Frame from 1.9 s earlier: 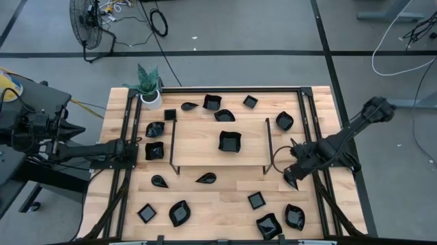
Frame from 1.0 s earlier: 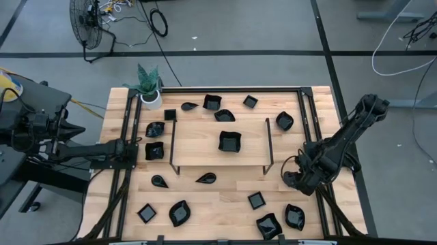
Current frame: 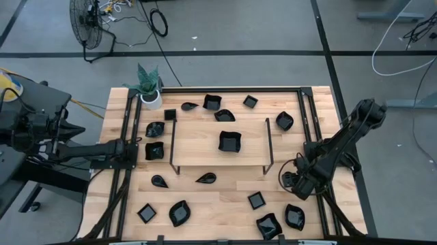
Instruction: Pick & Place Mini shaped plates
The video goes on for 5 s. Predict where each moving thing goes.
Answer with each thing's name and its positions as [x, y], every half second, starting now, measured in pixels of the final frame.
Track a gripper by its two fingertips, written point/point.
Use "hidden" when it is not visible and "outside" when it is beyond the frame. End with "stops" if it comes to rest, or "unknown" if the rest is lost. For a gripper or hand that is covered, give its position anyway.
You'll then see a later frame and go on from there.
black teardrop-shaped dish: [290, 179] [290, 179] [289, 180] [287, 181] [286, 179] [280, 168] [271, 155] [261, 145] [258, 138] [254, 135] [252, 139]
robot's right gripper: [293, 183]/[300, 182] [292, 185]/[296, 185] [294, 185]/[295, 185] [293, 186]/[293, 186] [293, 183]/[293, 183] [288, 169]/[288, 169] [273, 154]/[273, 154] [265, 146]/[265, 146] [260, 139]/[260, 139] [257, 136]/[257, 136] [257, 142]/[257, 142]

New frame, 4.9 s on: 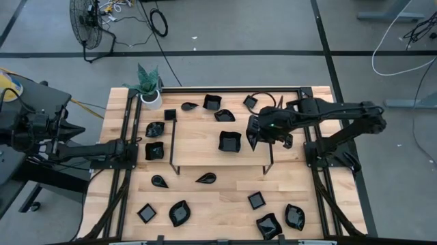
robot's right gripper: [256, 140]/[256, 140] [257, 146]/[257, 146] [257, 145]/[257, 145] [257, 145]/[257, 145] [257, 145]/[260, 146] [257, 144]/[261, 145] [268, 127]/[272, 129] [276, 111]/[279, 111] [282, 104]/[286, 104] [290, 116]/[294, 116] [284, 122]/[288, 123]

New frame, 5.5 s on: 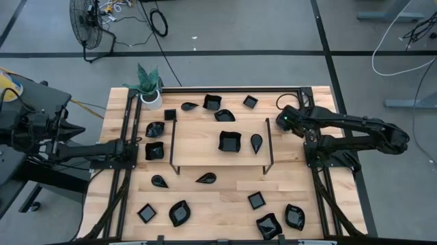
black leaf-shaped dish: [285, 121] [285, 121] [285, 121] [285, 121] [285, 121] [284, 121] [284, 121] [284, 121] [284, 121] [283, 120] [279, 109]
robot's right gripper: [286, 128]/[292, 131] [284, 127]/[290, 131] [284, 125]/[290, 130] [286, 125]/[290, 128] [287, 125]/[289, 128] [285, 124]/[289, 128] [285, 125]/[288, 128] [286, 126]/[287, 127] [286, 127]/[286, 127] [286, 126]/[286, 126] [284, 115]/[284, 115]

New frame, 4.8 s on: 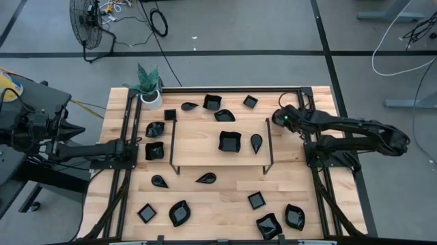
black leaf-shaped dish: [281, 118] [277, 100] [269, 82] [246, 81] [222, 98] [206, 112] [197, 120] [190, 122] [190, 129] [190, 137] [189, 140]
robot's right gripper: [285, 123]/[285, 123] [282, 105]/[282, 105] [275, 86]/[275, 86] [254, 82]/[254, 82] [229, 94]/[229, 94] [211, 107]/[211, 107] [205, 113]/[205, 113] [194, 116]/[194, 116] [192, 126]/[192, 126] [192, 131]/[192, 131] [191, 131]/[191, 131]

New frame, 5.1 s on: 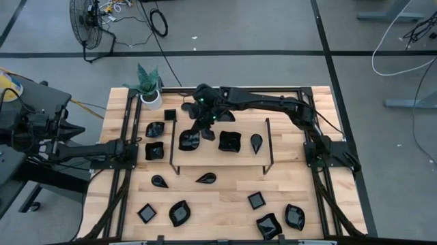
robot's right gripper: [191, 132]/[191, 132] [190, 134]/[190, 134] [190, 134]/[190, 134] [190, 134]/[189, 132] [190, 135]/[189, 131] [191, 129]/[190, 123] [196, 124]/[195, 117] [201, 134]/[200, 127] [205, 154]/[202, 147] [208, 175]/[205, 167] [215, 189]/[213, 181]

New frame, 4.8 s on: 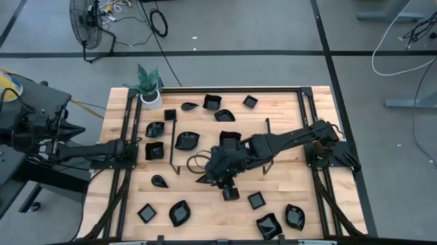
robot's right gripper: [211, 186]/[209, 178] [222, 190]/[221, 182] [244, 182]/[242, 175] [256, 178]/[254, 171] [258, 179]/[256, 171] [262, 186]/[260, 178] [270, 196]/[267, 189] [277, 207]/[274, 200] [266, 219]/[262, 212] [265, 226]/[260, 219] [265, 226]/[261, 220]

